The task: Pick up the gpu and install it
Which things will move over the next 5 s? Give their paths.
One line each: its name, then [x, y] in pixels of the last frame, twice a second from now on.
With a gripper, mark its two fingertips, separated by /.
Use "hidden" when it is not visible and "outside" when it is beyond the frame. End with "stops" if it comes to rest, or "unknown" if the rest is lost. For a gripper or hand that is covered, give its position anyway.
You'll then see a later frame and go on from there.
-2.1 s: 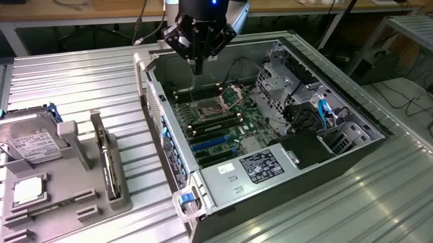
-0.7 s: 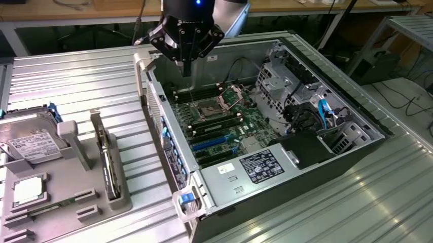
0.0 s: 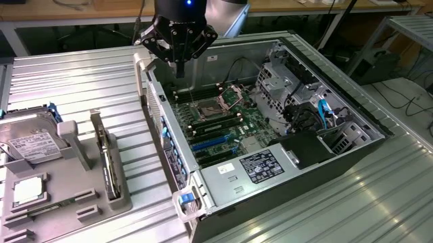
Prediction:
gripper: [179, 75]/[179, 75] [177, 75]/[177, 75] [174, 75]/[174, 75] [171, 76]/[171, 76] [169, 76]/[168, 76] [166, 77]/[166, 77] [163, 77]/[163, 77] [160, 78]/[159, 78] [157, 79]/[156, 79] [153, 79]/[152, 79] [149, 80]/[149, 80]

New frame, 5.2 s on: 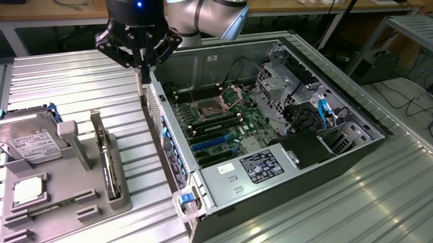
gripper: [147, 80]/[147, 80] [142, 81]/[142, 81] [139, 82]/[138, 82] [135, 82]/[134, 82] [130, 84]/[130, 84] [127, 85]/[127, 86] [124, 88]/[123, 88] [120, 91]/[120, 91] [117, 93]/[117, 93] [113, 95]/[113, 95] [108, 98]/[108, 98]

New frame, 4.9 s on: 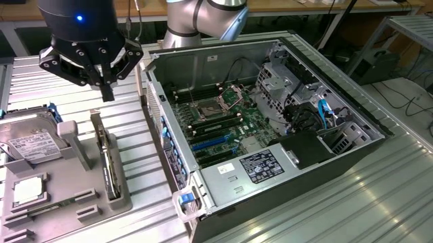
gripper: [109, 97]/[109, 97] [105, 100]/[105, 100] [101, 102]/[100, 102] [96, 105]/[96, 105] [90, 107]/[90, 107] [85, 108]/[85, 108] [83, 109]/[83, 109] [83, 109]/[83, 109] [83, 109]/[83, 109] [89, 108]/[77, 110] [95, 106]/[70, 111]

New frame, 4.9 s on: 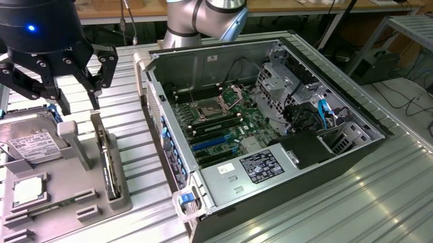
gripper: [93, 106]/[72, 111] [98, 105]/[66, 112] [98, 107]/[67, 114] [99, 109]/[68, 116] [100, 112]/[69, 119] [101, 118]/[71, 125] [103, 123]/[73, 130] [104, 127]/[75, 135] [105, 131]/[76, 139] [106, 136]/[78, 143] [107, 138]/[79, 145]

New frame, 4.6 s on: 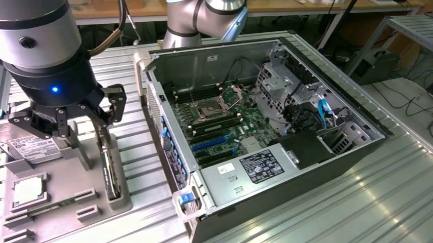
gripper: [107, 136]/[78, 144] [108, 139]/[79, 146] [109, 142]/[81, 149] [109, 144]/[82, 151] [110, 145]/[83, 153] [110, 146]/[83, 154] [112, 147]/[85, 155] [112, 149]/[86, 156] [113, 151]/[87, 158] [114, 152]/[89, 159] [116, 153]/[90, 161]

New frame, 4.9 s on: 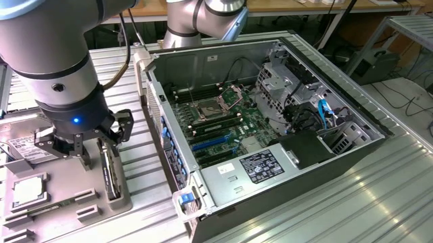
gripper: [115, 153]/[90, 160] [117, 156]/[92, 163] [118, 158]/[93, 166] [118, 160]/[94, 167] [119, 162]/[96, 169] [120, 163]/[96, 171] [120, 165]/[97, 172] [120, 165]/[97, 172] [118, 165]/[99, 171] [116, 166]/[101, 171] [114, 167]/[104, 170]

